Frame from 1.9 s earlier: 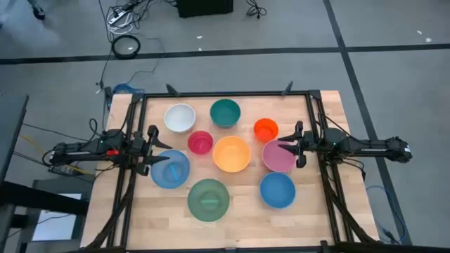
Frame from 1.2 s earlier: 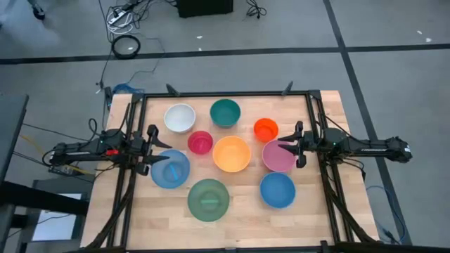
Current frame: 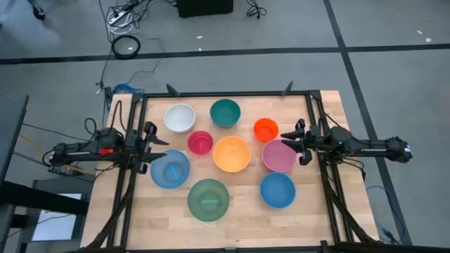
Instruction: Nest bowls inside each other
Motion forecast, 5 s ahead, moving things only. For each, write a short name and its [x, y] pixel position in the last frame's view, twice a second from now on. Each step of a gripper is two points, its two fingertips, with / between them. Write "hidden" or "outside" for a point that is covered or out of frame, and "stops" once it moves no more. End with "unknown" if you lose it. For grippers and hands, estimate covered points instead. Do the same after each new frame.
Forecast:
robot's left gripper: [168, 145]/[166, 155] [162, 140]/[158, 150] [164, 135]/[161, 145] [176, 124]/[177, 132] [189, 124]/[192, 133] [186, 137]/[189, 149] [176, 155]/[179, 166] [165, 171]/[170, 180] [162, 178]/[167, 188] [163, 178]/[168, 189] [166, 180]/[170, 192]
robot's right gripper: [281, 140]/[281, 135] [282, 139]/[281, 135] [281, 139]/[280, 135] [292, 134]/[291, 129] [270, 133]/[270, 129] [255, 137]/[256, 128] [257, 144]/[259, 133] [257, 146]/[259, 136] [264, 155]/[266, 145] [267, 165]/[268, 155] [267, 166]/[269, 157]

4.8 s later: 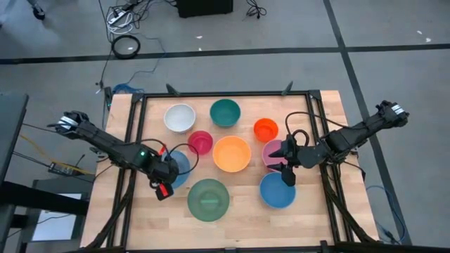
translucent blue bowl: [170, 169] [170, 167] [170, 166] [168, 166] [168, 164] [177, 162] [193, 170] [202, 187] [204, 194] [204, 197] [204, 198]
robot's left gripper: [164, 179]/[168, 191] [166, 180]/[170, 192] [168, 179]/[171, 188] [174, 184]/[174, 185] [173, 182]/[174, 182] [182, 179]/[182, 179] [197, 196]/[197, 196] [198, 210]/[198, 210] [201, 212]/[201, 214] [200, 212]/[200, 218] [200, 214]/[200, 222]

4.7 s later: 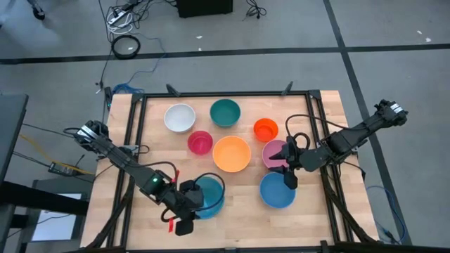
translucent blue bowl: [204, 198] [204, 198] [203, 198] [203, 197] [206, 193] [207, 190] [207, 190] [207, 190] [207, 190] [206, 189] [201, 185]
translucent green bowl: [204, 197] [204, 197] [203, 197] [203, 197] [206, 193] [207, 190] [207, 190] [207, 190] [207, 190] [206, 189] [201, 186]
robot's left gripper: [200, 211]/[200, 219] [197, 219]/[197, 227] [195, 224]/[194, 232] [196, 225]/[196, 232] [198, 215]/[198, 222] [199, 226]/[198, 233] [197, 201]/[197, 209] [199, 201]/[199, 211] [201, 200]/[201, 210] [202, 202]/[201, 210] [203, 206]/[203, 206]

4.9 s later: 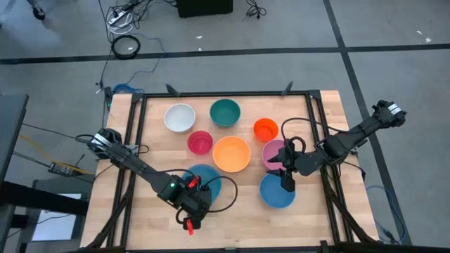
robot's left gripper: [202, 206]/[202, 206] [202, 206]/[202, 207] [202, 204]/[202, 211] [200, 207]/[200, 220] [198, 176]/[200, 189] [189, 164]/[195, 176] [184, 161]/[191, 171] [188, 154]/[195, 163] stops
robot's right gripper: [267, 172]/[268, 162] [267, 172]/[268, 162] [267, 172]/[268, 162] [267, 172]/[268, 162] [249, 191]/[247, 180] [227, 204]/[226, 197] [221, 199]/[221, 193] [221, 198]/[222, 193] [220, 196]/[221, 191] [222, 201]/[221, 193] [223, 201]/[220, 193]

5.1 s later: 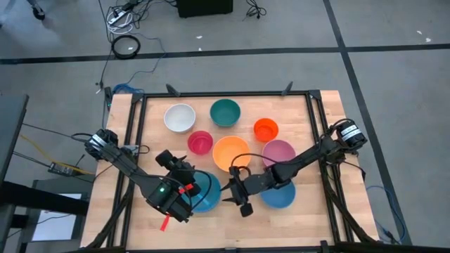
translucent blue bowl: [200, 192] [200, 192] [200, 192] [200, 192] [201, 190] [204, 184] [204, 184] [207, 185] stops
translucent green bowl: [200, 192] [200, 192] [200, 192] [200, 192] [201, 190] [204, 185] [204, 184] [207, 186] stops
robot's left gripper: [186, 156]/[194, 165] [186, 156]/[194, 165] [186, 156]/[194, 165] [186, 155]/[194, 165] [186, 156]/[194, 165] [186, 156]/[194, 165] [186, 156]/[194, 165] [186, 156]/[194, 165] [186, 156]/[194, 165] [186, 154]/[194, 163] [174, 142]/[182, 152]
robot's right gripper: [222, 200]/[220, 191] [222, 199]/[218, 191] [221, 204]/[218, 197] [215, 206]/[213, 199] [213, 206]/[211, 201] [213, 204]/[213, 203] [213, 203]/[212, 203] [217, 205]/[217, 205] [218, 207]/[216, 204] [220, 199]/[218, 194] [236, 165]/[236, 159]

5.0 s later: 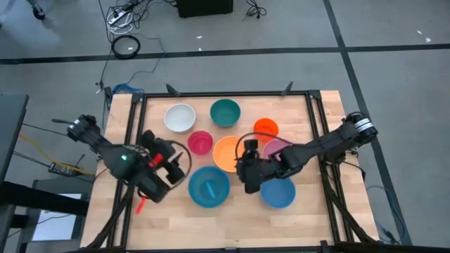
robot's left gripper: [174, 142]/[182, 152] [165, 143]/[173, 152] [160, 144]/[168, 153] stops
robot's right gripper: [236, 165]/[236, 159] [240, 146]/[242, 141] [239, 139]/[243, 132] [239, 145]/[243, 139] [242, 145]/[246, 139] [242, 145]/[244, 143] [242, 146]/[244, 144] [240, 146]/[242, 142] [239, 146]/[241, 143] [240, 144]/[240, 144] [240, 137]/[240, 137]

